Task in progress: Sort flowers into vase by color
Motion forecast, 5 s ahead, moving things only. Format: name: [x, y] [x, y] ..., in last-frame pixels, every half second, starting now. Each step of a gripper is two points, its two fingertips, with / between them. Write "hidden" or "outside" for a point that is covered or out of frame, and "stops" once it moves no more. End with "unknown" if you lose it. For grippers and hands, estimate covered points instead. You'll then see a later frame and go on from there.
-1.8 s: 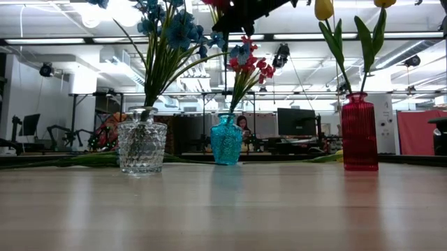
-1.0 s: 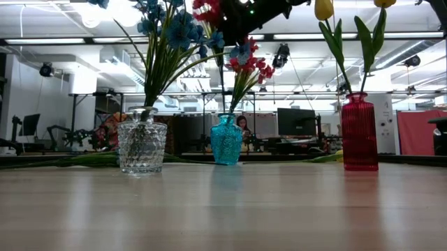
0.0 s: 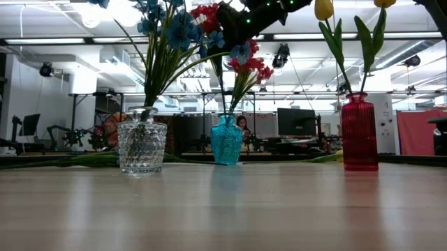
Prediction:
red flower bunch: [214, 51] [215, 62] [215, 73] [216, 82] stops
robot's left gripper: outside outside outside [157, 16]/[160, 10] [148, 25]/[150, 16] [120, 51]/[123, 43] [95, 72]/[98, 66] [75, 115]/[81, 113] [64, 141]/[71, 145] [56, 160]/[61, 166] [58, 166]/[60, 167]
robot's right gripper: [208, 55]/[209, 56] [209, 55]/[211, 58] [214, 50]/[218, 56] [228, 36]/[233, 42] [238, 13]/[243, 21] outside/[255, 3] outside outside outside outside outside

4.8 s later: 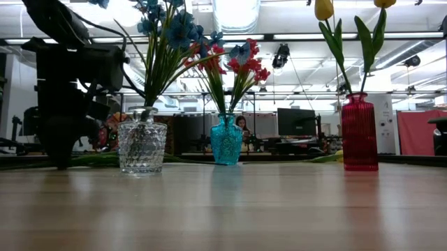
blue flower bunch: [94, 160] [101, 141] [116, 98] [129, 44] [126, 14] [112, 6] [95, 7] [77, 8] [88, 10] [107, 16] [121, 17]
robot's left gripper: [56, 166]/[60, 169] [65, 162]/[65, 162] [95, 108]/[95, 108] [112, 55]/[113, 55] [123, 24]/[124, 24] outside outside outside outside outside [122, 8]/[122, 8]

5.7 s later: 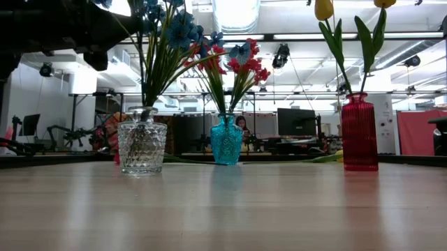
blue flower bunch: [140, 17] [142, 32] [143, 40] [127, 51] [117, 56] stops
robot's left gripper: [139, 24]/[139, 24] [146, 48]/[146, 46] [147, 60]/[147, 57] [134, 75]/[131, 66] [131, 80]/[126, 67] [123, 84]/[117, 67] [86, 99]/[70, 72] [62, 14]/outside outside outside outside
robot's right gripper: outside outside outside outside outside outside outside outside [276, 7]/[285, 12] [297, 58]/[306, 59] [321, 92]/[331, 92]

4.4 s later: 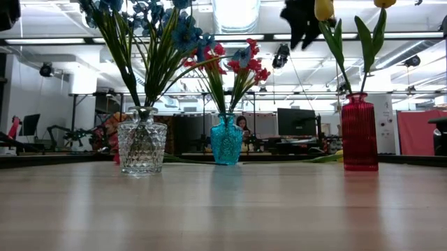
yellow tulip: [318, 159] [318, 159] [318, 159] [318, 159] [318, 159] [318, 159] [319, 158] [323, 145] [334, 105] [319, 31] [339, 16]
robot's right gripper: [293, 48]/[302, 48] [319, 87]/[329, 87] [325, 112]/[334, 111] [319, 130]/[328, 130] [317, 146]/[323, 145] [317, 157]/[318, 155] [319, 163]/[319, 162] [319, 155]/[319, 155] [325, 103]/[325, 103] [309, 26]/[309, 26] outside

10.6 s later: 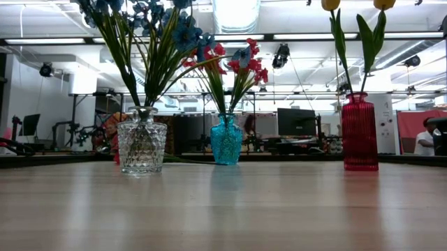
yellow tulip: hidden hidden hidden hidden hidden [360, 6] [356, 11] [356, 15] [357, 19] [356, 23] [355, 25]
robot's right gripper: outside outside outside outside outside outside outside outside outside outside [347, 6]/[347, 7]

